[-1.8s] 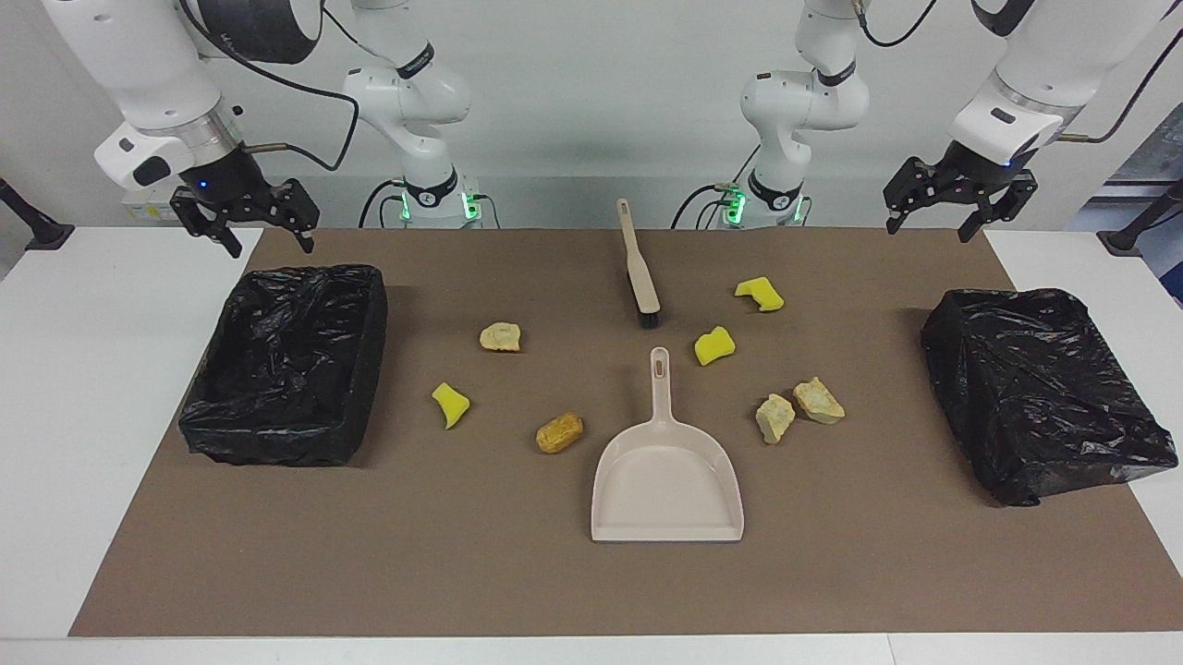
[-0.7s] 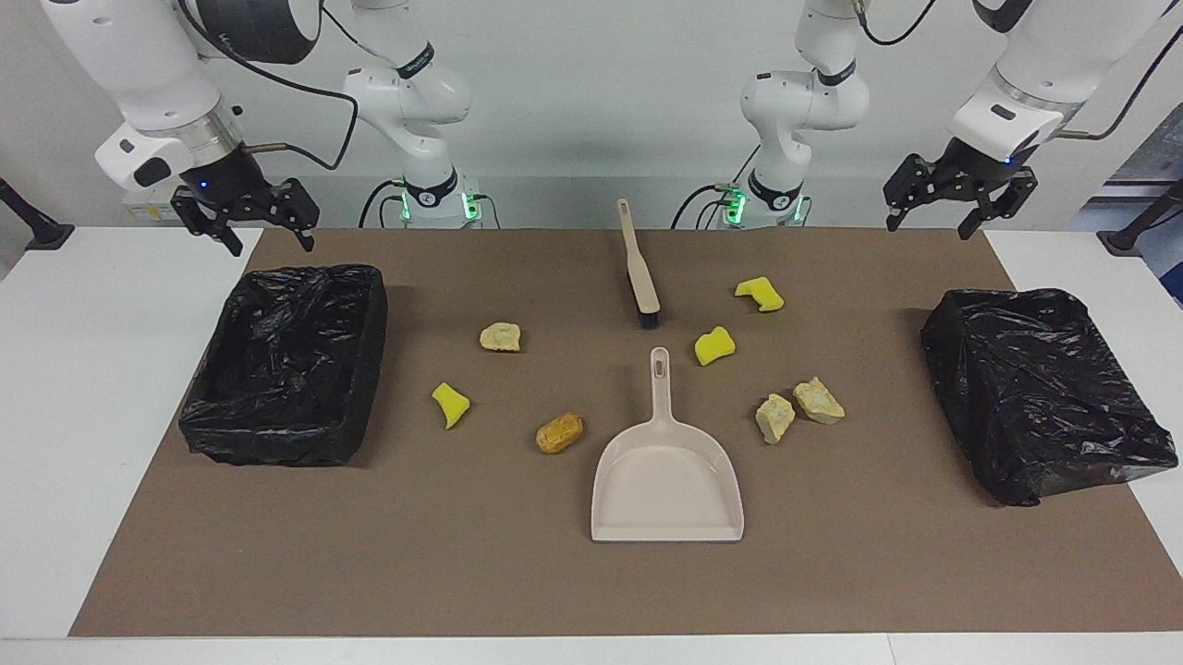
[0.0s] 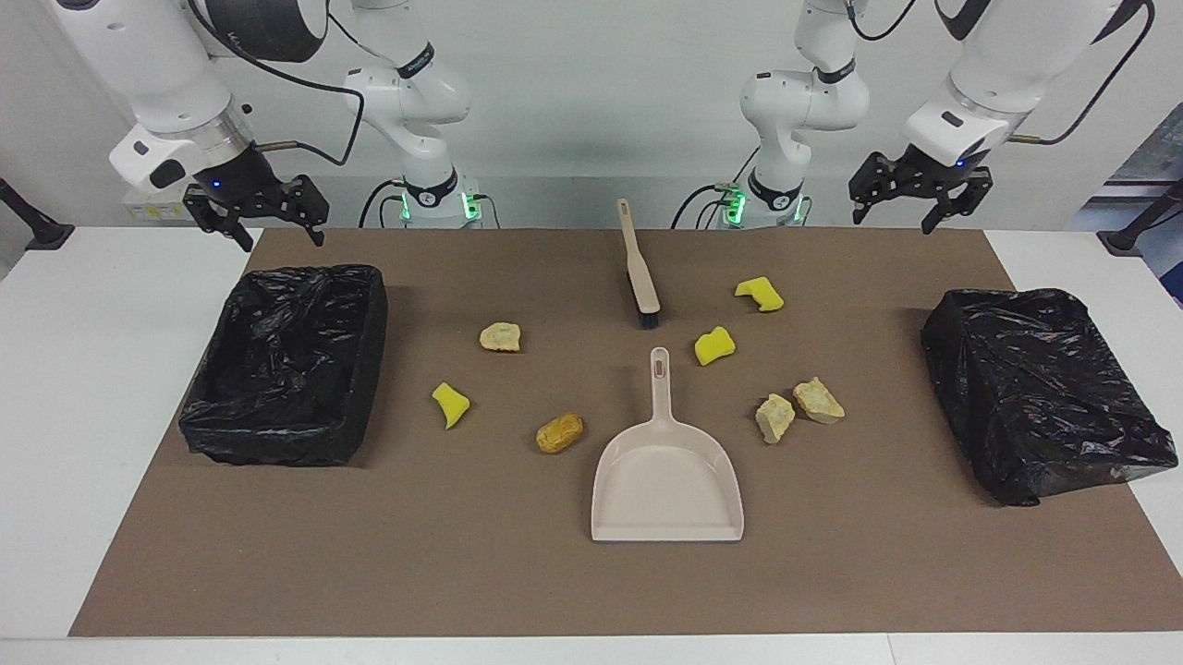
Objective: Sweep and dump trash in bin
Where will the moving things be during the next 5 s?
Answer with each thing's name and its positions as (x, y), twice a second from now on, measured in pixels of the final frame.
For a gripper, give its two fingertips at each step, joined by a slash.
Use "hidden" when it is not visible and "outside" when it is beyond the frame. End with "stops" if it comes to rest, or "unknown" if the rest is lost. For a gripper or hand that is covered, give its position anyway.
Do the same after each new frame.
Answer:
beige hand brush: (640, 268) (640, 268) (640, 268) (640, 268) (640, 268) (640, 268) (640, 268) (690, 275) (775, 295) (819, 298) (792, 276)
robot's left gripper: (858, 220)/(922, 228) (757, 227)/(816, 234) (677, 234)/(729, 238) (622, 237)/(668, 239) (612, 238)/(654, 240) (613, 239)/(652, 240) (628, 244)/(640, 244) (664, 245)/(676, 243) (750, 262)/(762, 258) (790, 267)/(802, 262) (768, 250)/(779, 244)
robot's right gripper: (253, 247)/(318, 242) (307, 270)/(370, 259) (383, 306)/(443, 298) (478, 330)/(535, 331) (549, 348)/(604, 355) (610, 361)/(662, 371) (626, 368)/(674, 375) (636, 374)/(664, 376) (634, 388)/(664, 385) (644, 385)/(668, 381) (643, 390)/(660, 387)

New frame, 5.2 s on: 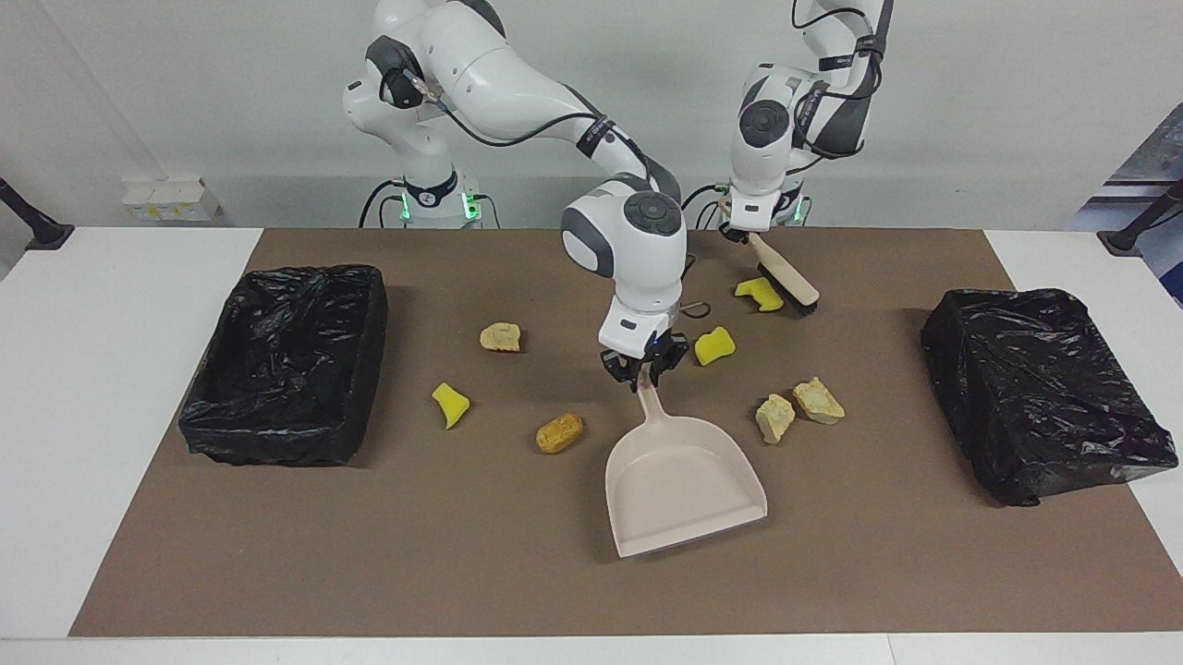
beige dustpan: (680, 469) (645, 453) (609, 404) (596, 366) (594, 351) (608, 358) (609, 360) (611, 363) (618, 374) (626, 378) (632, 384)
beige hand brush: (776, 266) (762, 279) (754, 311) (740, 321) (732, 324) (709, 323) (725, 334) (778, 356) (863, 393) (897, 416) (841, 406)
yellow-green sponge piece: (760, 292) (754, 305) (749, 346) (725, 349) (714, 348) (674, 344) (643, 358) (650, 377) (659, 394) (667, 397) (672, 402)
yellow-green sponge piece: (713, 345) (713, 345) (704, 347) (682, 345) (676, 343) (648, 341) (612, 342) (615, 343) (624, 352) (631, 354) (635, 361)
robot's left gripper: (745, 243)/(755, 236) (724, 254)/(732, 247) (719, 290)/(729, 283) (718, 289)/(730, 286) (718, 288)/(730, 287) (702, 288)/(715, 288) (669, 280)/(682, 281) (741, 301)/(755, 301) (850, 350)/(865, 351) (893, 372)/(909, 374) (837, 364)/(852, 367)
robot's right gripper: (634, 389)/(652, 385) (573, 382)/(587, 372) (528, 350)/(538, 336) (512, 349)/(514, 332) (525, 347)/(524, 331) (538, 358)/(537, 342) (532, 366)/(530, 351) (536, 360)/(536, 345) (543, 358)/(545, 344) (553, 359)/(554, 344) (558, 369)/(560, 354)

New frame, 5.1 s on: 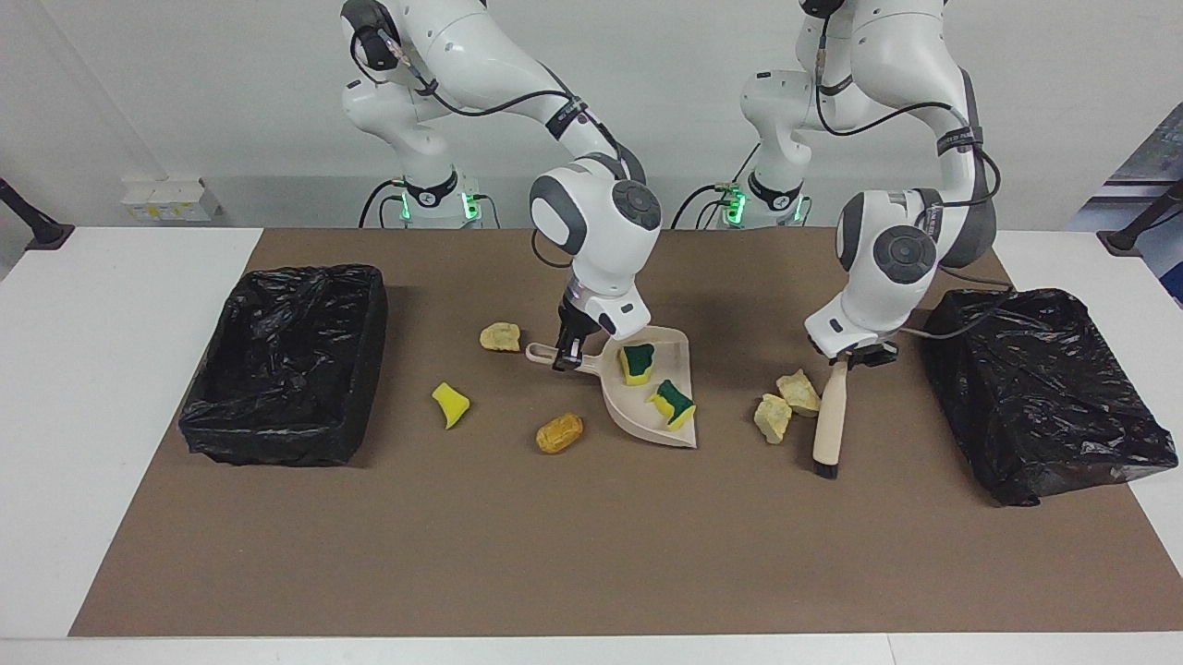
beige dustpan: (632, 384) (632, 384) (641, 384) (646, 379) (647, 371) (647, 371) (647, 370) (637, 367) (608, 366) (565, 365) (478, 355)
beige hand brush: (834, 405) (744, 372) (704, 348) (761, 320) (740, 320) (694, 327) (698, 322) (715, 301) (685, 272) (658, 252) (645, 256)
yellow-green sponge piece: (673, 403) (655, 400) (656, 401) (662, 399) (658, 393) (648, 397) (647, 397) (638, 393) (611, 391) (567, 390) (481, 385)
yellow-green sponge piece: (636, 362) (634, 362) (636, 367) (642, 362) (638, 357) (629, 358) (628, 358) (619, 355) (592, 350) (550, 344) (463, 333)
pale bread chunk: (773, 417) (705, 380) (671, 362) (676, 357) (667, 352) (646, 356) (645, 357) (634, 354) (608, 349) (568, 346) (484, 337)
pale bread chunk: (799, 392) (758, 368) (736, 355) (735, 355) (718, 359) (672, 369) (671, 369) (660, 365) (634, 363) (596, 361) (513, 352)
robot's left gripper: (831, 362)/(845, 366) (740, 330)/(752, 336) (706, 309)/(719, 313) (751, 280)/(764, 279) (710, 297)/(721, 293) (671, 292)/(683, 291) (676, 284)/(688, 283) (700, 264)/(712, 263) (673, 238)/(686, 238) (644, 226)/(656, 225) (630, 236)/(642, 235)
robot's right gripper: (558, 369)/(559, 355) (556, 373)/(557, 358) (565, 379)/(566, 364) (569, 379)/(570, 364) (569, 374)/(569, 359) (569, 374)/(569, 359) (569, 373)/(568, 359) (564, 370)/(564, 355) (548, 367)/(547, 352) (484, 358)/(485, 341) (385, 344)/(389, 327)

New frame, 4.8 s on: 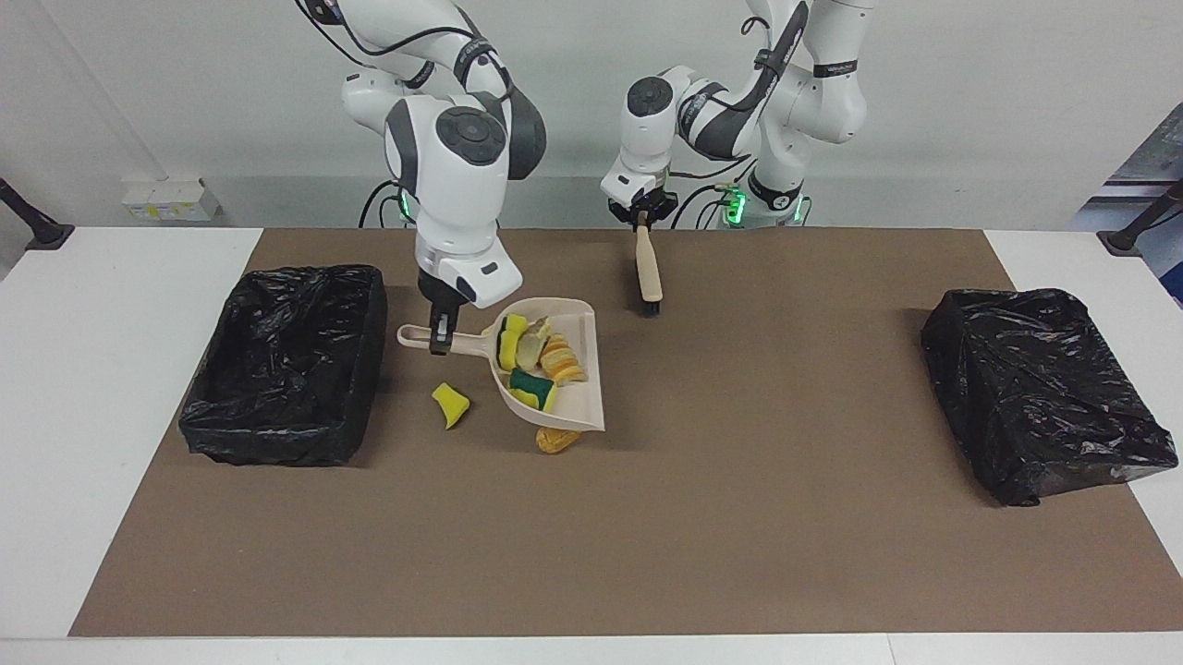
beige dustpan: (527, 362) (423, 347) (326, 327) (257, 331) (237, 330) (220, 315) (199, 288) (197, 285) (254, 302) (327, 330) (415, 372)
yellow-green sponge piece: (530, 390) (424, 379) (324, 361) (254, 358) (246, 363) (256, 357) (297, 350) (329, 366) stops
yellow-green sponge piece: (512, 340) (408, 325) (309, 307) (241, 305) (255, 314) (277, 307) (315, 302) (349, 329) (349, 329) hidden (349, 329)
pale bread chunk: (532, 344) (430, 329) (333, 311) (265, 312) (284, 323) (308, 325) (325, 315) (325, 312) (325, 312) hidden (325, 312)
pale bread chunk: (560, 358) (459, 344) (363, 326) (294, 329) (295, 347) (297, 358) stops
robot's left gripper: (633, 230)/(644, 230) (628, 238)/(644, 237) (622, 258)/(665, 258) (699, 275)/(752, 282) (816, 256)/(879, 265) (891, 240)/(961, 248) (901, 242)/(970, 249) (893, 239)/(962, 247) (904, 230)/(973, 237) stops
robot's right gripper: (438, 352)/(440, 336) (318, 336)/(324, 318) (215, 319)/(222, 301) (139, 310)/(147, 292) (135, 303)/(144, 286) (123, 266)/(133, 248) (96, 223)/(105, 204) (78, 216)/(89, 197) (148, 243)/(160, 227) (220, 271)/(234, 257) (324, 300)/(340, 289)

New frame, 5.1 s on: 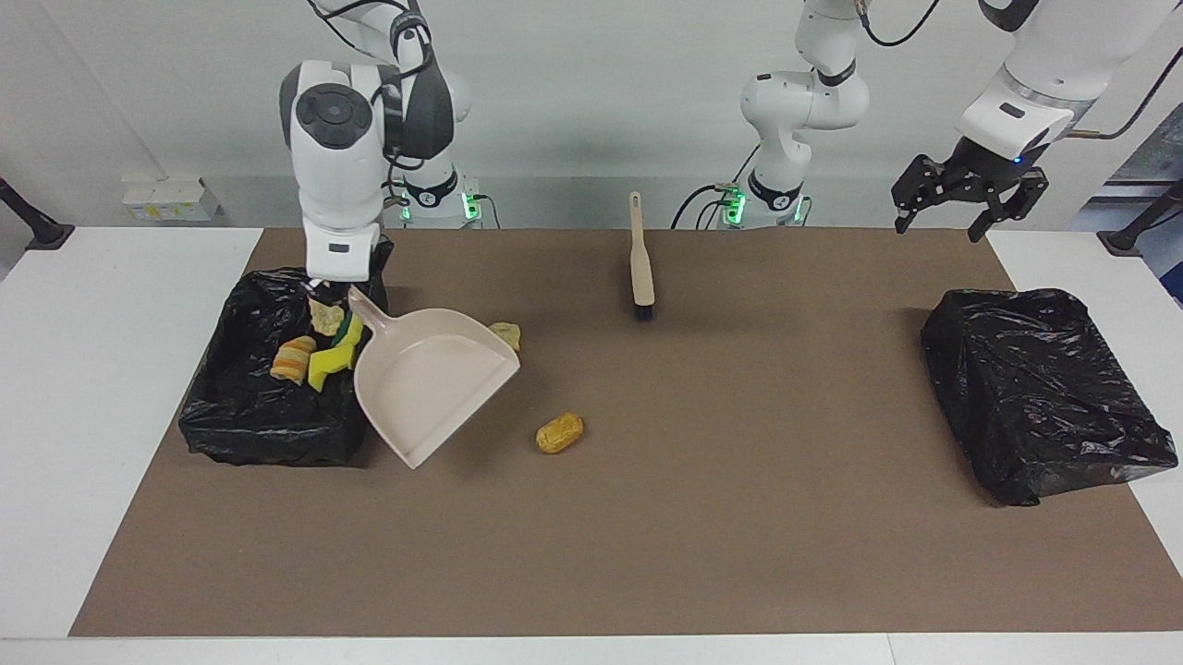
beige dustpan: (425, 377) (511, 413) (559, 404) (598, 408) (632, 418) (664, 433) stops
robot's left gripper: (904, 229)/(972, 235) (907, 224)/(975, 231) (906, 224)/(974, 230) (910, 225)/(978, 231) (907, 228)/(974, 235) (906, 233)/(974, 239) (903, 237)/(970, 246) (888, 257)/(956, 266) (829, 312)/(895, 322) (725, 367)/(785, 374) (661, 386)/(715, 391)
robot's right gripper: (341, 305)/(357, 294) (444, 335)/(461, 327) (512, 313)/(531, 309) (571, 309)/(589, 307) (622, 347)/(640, 346) (646, 356)/(664, 356) (630, 347)/(681, 346) (623, 323)/(674, 322) (630, 273)/(678, 275) (624, 239)/(668, 242) (617, 214)/(653, 217)

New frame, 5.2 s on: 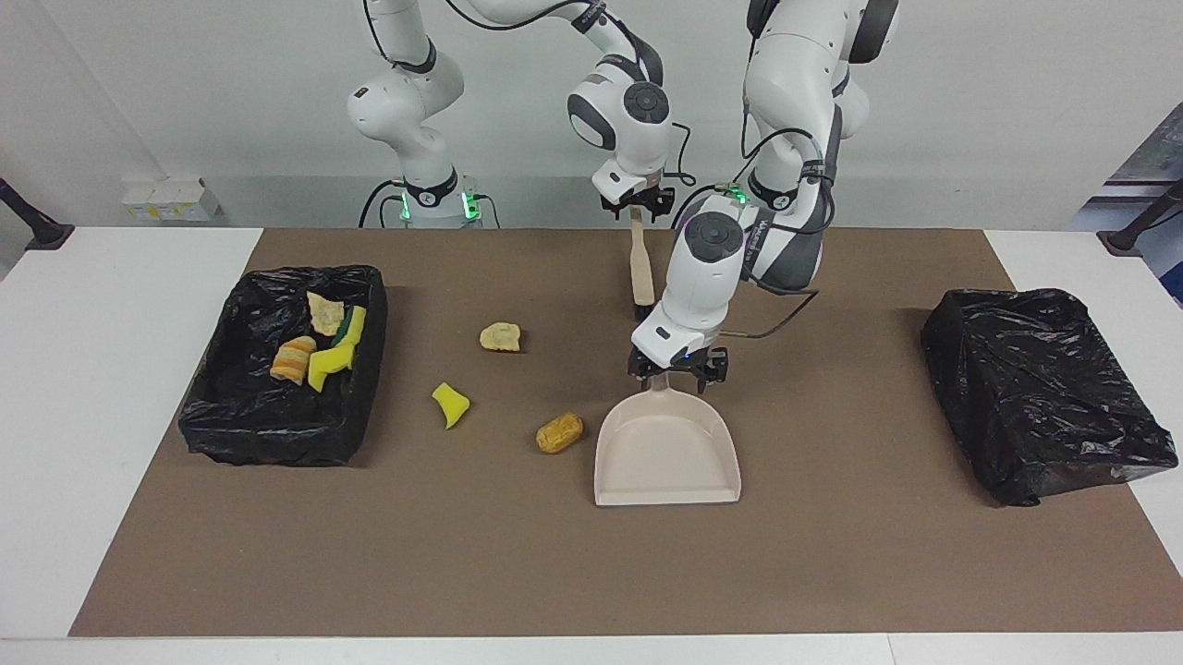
beige dustpan: (665, 436) (665, 436) (672, 445) (690, 434) (711, 415) (717, 409) (713, 420) (705, 426) (696, 420) stops
beige hand brush: (640, 260) (640, 260) (629, 268) (580, 283) (513, 302) (435, 344) (444, 353) (485, 356) (472, 368) (478, 356) (484, 345)
yellow sponge wedge: (451, 405) (451, 405) (451, 405) (451, 405) (451, 405) (451, 405) (457, 406) (505, 407) (488, 418) (481, 418) (484, 408)
robot's left gripper: (647, 387)/(699, 390) (640, 383)/(690, 386) (665, 392)/(690, 394) (697, 375)/(715, 379) (745, 354)/(761, 363) (763, 358)/(776, 371) (761, 378)/(771, 393) (755, 390)/(761, 405) (742, 387)/(747, 403) stops
robot's right gripper: (618, 217)/(653, 220) (627, 226)/(653, 227) (631, 233)/(642, 234) (594, 241)/(606, 243) (516, 259)/(528, 261) (423, 298)/(436, 299) (427, 308)/(440, 306) (477, 307)/(490, 306) (474, 318)/(487, 317) (469, 310)/(483, 310) (494, 290)/(507, 291)

